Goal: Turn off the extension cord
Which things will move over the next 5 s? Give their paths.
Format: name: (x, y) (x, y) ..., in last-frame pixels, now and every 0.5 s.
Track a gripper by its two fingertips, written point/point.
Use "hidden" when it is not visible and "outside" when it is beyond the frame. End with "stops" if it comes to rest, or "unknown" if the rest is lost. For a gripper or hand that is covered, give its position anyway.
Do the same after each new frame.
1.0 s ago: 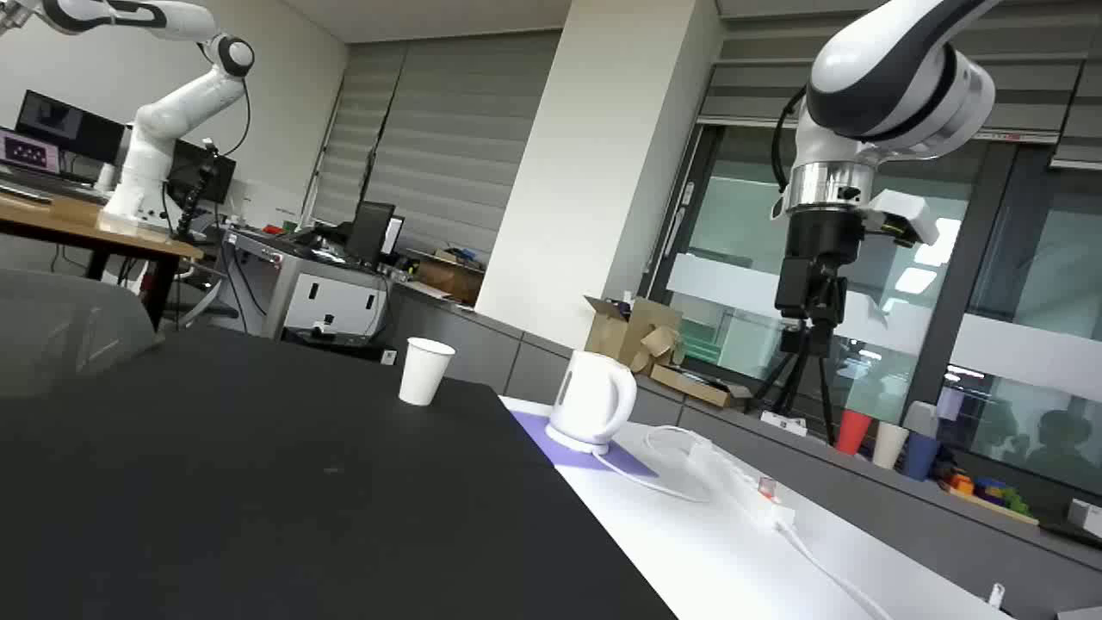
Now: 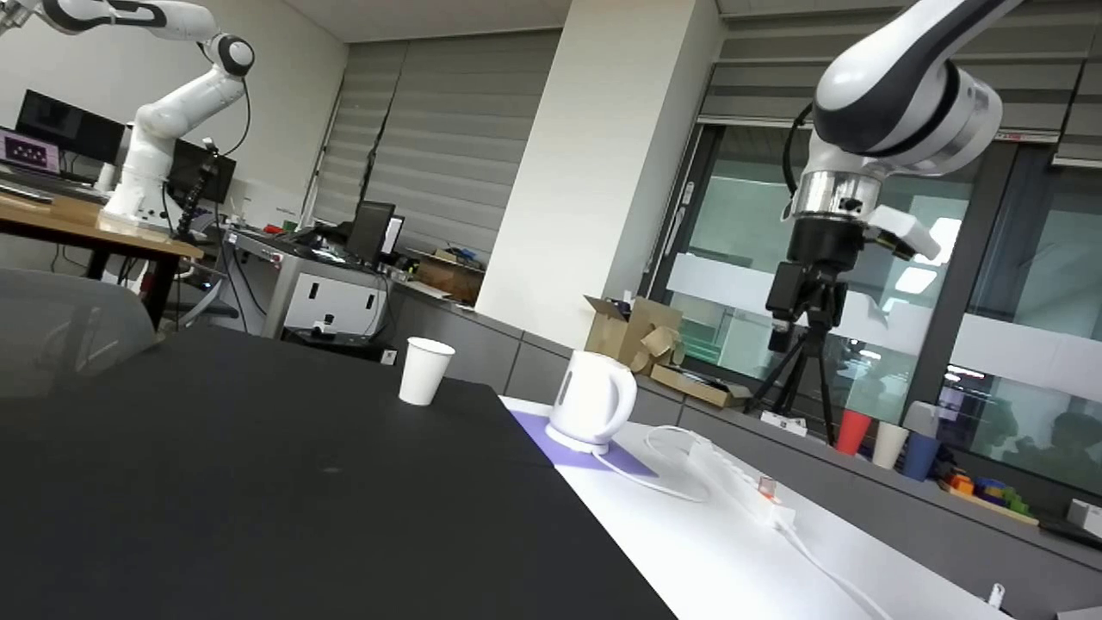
gripper: (809, 354)/(780, 352) (798, 398)/(774, 393) (761, 420)/(760, 420) (775, 441)/(774, 440) (772, 441)/(772, 441) (786, 474)/(785, 474) (774, 489)/(774, 489) stops

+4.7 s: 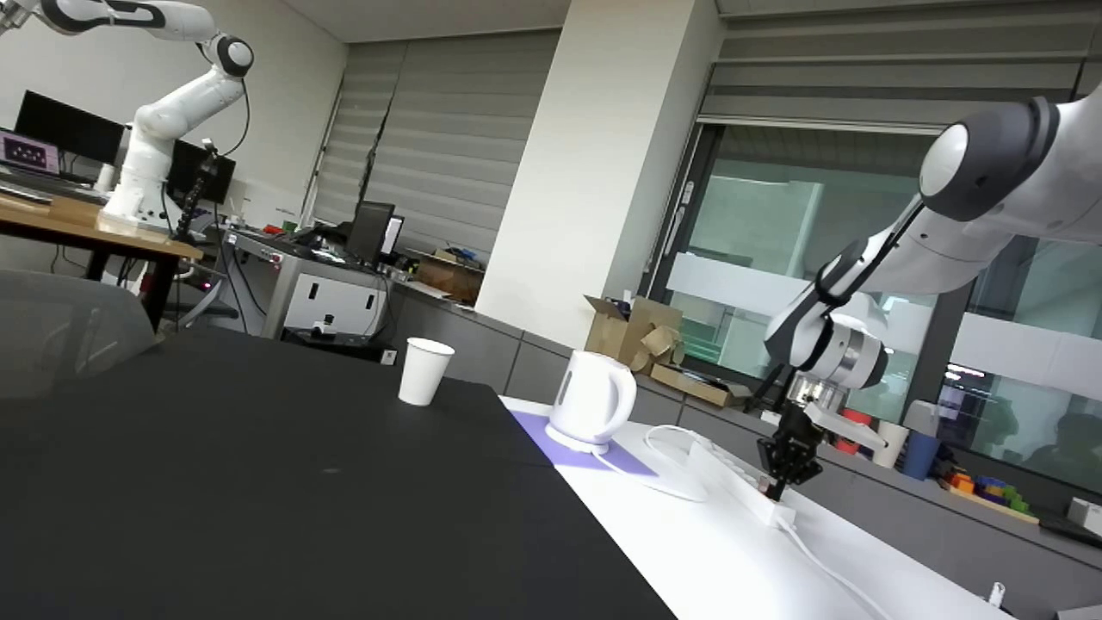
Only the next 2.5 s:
gripper: (774, 498)/(774, 498) (771, 496)/(770, 496) (765, 493)/(765, 493) (760, 491)/(760, 491) (743, 452)/(743, 453) (739, 426)/(739, 426)

